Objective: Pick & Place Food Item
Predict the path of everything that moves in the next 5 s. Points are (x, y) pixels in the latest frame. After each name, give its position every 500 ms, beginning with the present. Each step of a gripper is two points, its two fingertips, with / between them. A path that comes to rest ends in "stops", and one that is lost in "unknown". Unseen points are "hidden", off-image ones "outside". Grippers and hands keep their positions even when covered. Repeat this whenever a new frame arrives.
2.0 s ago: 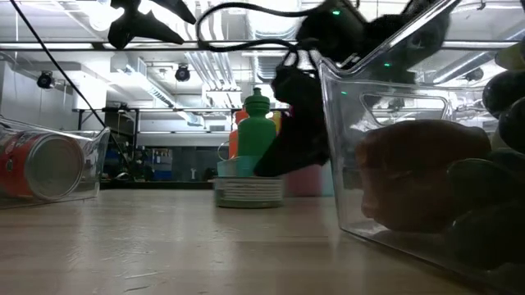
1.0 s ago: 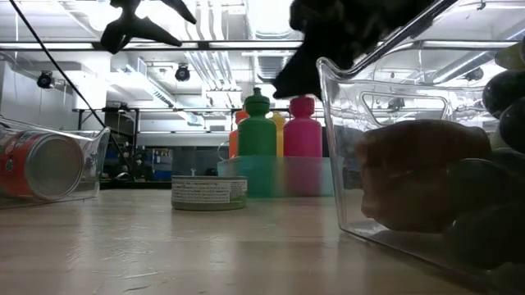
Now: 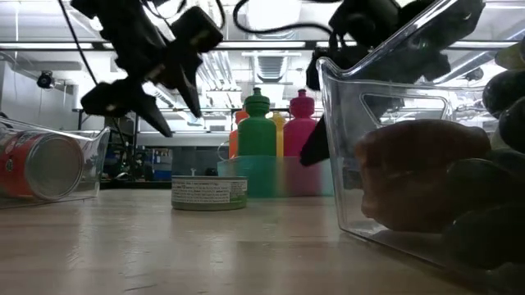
green-labeled tuna can: (209, 193) (209, 193) (209, 193) (207, 193) (205, 192) (195, 190) (187, 191) stops
robot's left gripper: (172, 135)/(199, 116) (181, 156)/(208, 138) (171, 179)/(198, 166) (183, 187)/(211, 172) (184, 184)/(212, 169) (190, 181)/(218, 165) (191, 180)/(219, 164) (184, 145)/(212, 124) (150, 153)/(183, 132) (144, 177)/(178, 157) (154, 177)/(187, 155)
robot's right gripper: (301, 154)/(302, 160) (282, 190)/(284, 194) (246, 201)/(249, 205) (246, 199)/(250, 203) (234, 186)/(239, 192) (227, 174)/(231, 182) (224, 172)/(229, 179) (230, 177)/(234, 184) (235, 183)/(239, 190) (228, 177)/(232, 184) (238, 191)/(242, 196)

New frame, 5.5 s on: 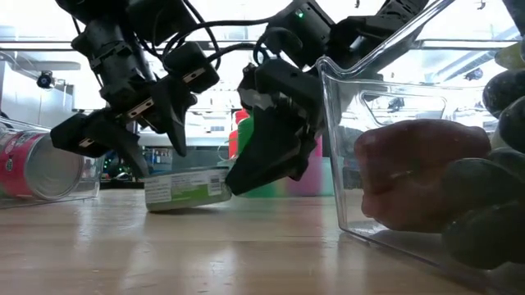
green-labeled tuna can: (187, 189) (182, 185) (173, 182) (169, 180) (162, 178) (120, 202) (120, 202) (120, 202) (134, 200) (190, 197) (218, 194)
robot's left gripper: (154, 178)/(187, 157) (149, 181)/(182, 160) (142, 185)/(176, 167) (138, 186)/(173, 169) (155, 182)/(187, 162) (190, 160)/(220, 132) (164, 108)/(195, 75) (109, 90)/(136, 68) (67, 99)/(97, 76) (140, 111)/(156, 84) (186, 114)/(190, 96)
robot's right gripper: (225, 177)/(229, 184) (218, 169)/(223, 176) (209, 154)/(213, 163) (202, 144)/(206, 154) (201, 134)/(204, 147) (197, 94)/(198, 109) (186, 70)/(185, 87) (151, 112)/(152, 132) (166, 161)/(169, 175) (204, 181)/(208, 190) (240, 171)/(244, 175)

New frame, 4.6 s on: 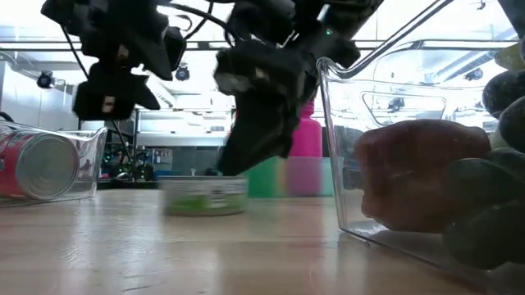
green-labeled tuna can: (203, 196) (222, 194) (229, 193) stops
robot's left gripper: (156, 108)/(167, 80) (188, 114)/(190, 97) (201, 106)/(206, 90) (224, 67)/(230, 43) (210, 95)/(218, 78) (214, 102)/(226, 86) (229, 85)/(240, 69) (254, 36)/(260, 15) (198, 70)/(206, 54) (176, 73)/(177, 57) (203, 109)/(196, 105)
robot's right gripper: (223, 182)/(227, 188) (241, 166)/(246, 170) (241, 128)/(243, 133) (234, 152)/(237, 161) (194, 74)/(195, 87) (189, 64)/(189, 78) (190, 62)/(190, 77) (197, 73)/(197, 88) (212, 84)/(211, 98) (281, 134)/(279, 143) (291, 136)/(294, 147)

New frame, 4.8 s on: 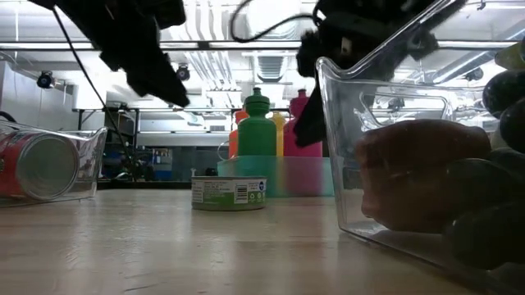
green-labeled tuna can: (229, 193) (229, 193) (229, 193) (229, 193) (224, 193) (221, 193) (222, 193) (219, 193) stops
robot's left gripper: (187, 102)/(184, 93) (200, 137)/(192, 138) (194, 170)/(188, 173) (197, 171)/(193, 174) (194, 174)/(189, 176) (194, 180)/(188, 184) (203, 190)/(198, 193) (196, 155)/(191, 155) (169, 181)/(161, 185) (181, 179)/(175, 182) (176, 200)/(169, 206)
robot's right gripper: (295, 131)/(297, 142) (289, 174)/(292, 179) (286, 199)/(288, 202) (277, 190)/(278, 192) (265, 218)/(269, 219) (265, 210)/(268, 212) (264, 210)/(268, 212) (262, 208)/(266, 210) (261, 208)/(265, 210) stops

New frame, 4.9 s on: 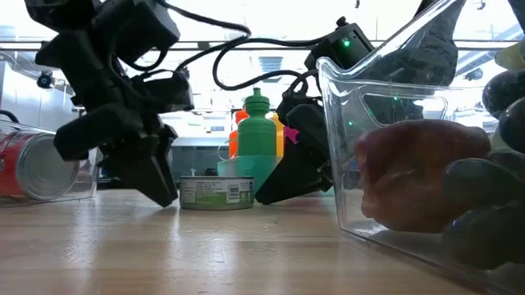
robot's left gripper: (176, 197)/(170, 203) (177, 197)/(171, 203) (181, 193)/(175, 198) (180, 199)/(174, 205) (178, 197)/(172, 202) (171, 188)/(166, 190) (177, 178)/(173, 180) (185, 165)/(182, 165) (184, 169)/(180, 170) (190, 171)/(188, 172) (190, 178)/(188, 180)

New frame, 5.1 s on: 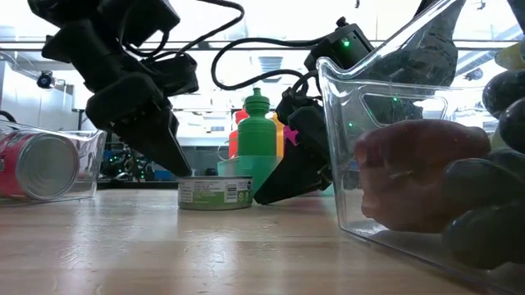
green-labeled tuna can: (215, 193) (215, 193) (210, 193) (206, 191) (202, 189) (199, 187) (189, 184) (171, 169) (183, 169) (172, 169) (181, 169)
robot's left gripper: (190, 175)/(188, 176) (189, 172)/(185, 173) (184, 176)/(180, 176) (179, 180)/(174, 181) (177, 182)/(172, 183) (174, 183)/(169, 185) (175, 183)/(169, 185) (163, 194)/(156, 197) (156, 201)/(151, 204) (183, 127)/(178, 123) (207, 40)/(210, 20)
robot's right gripper: (258, 205)/(261, 206) (258, 205)/(262, 207) (258, 205)/(262, 206) (251, 198)/(254, 201) (246, 193)/(249, 197) (234, 182)/(238, 186) (224, 166)/(228, 173) (205, 109)/(208, 119) (201, 102)/(204, 113) (238, 98)/(240, 110) (326, 103)/(327, 113)

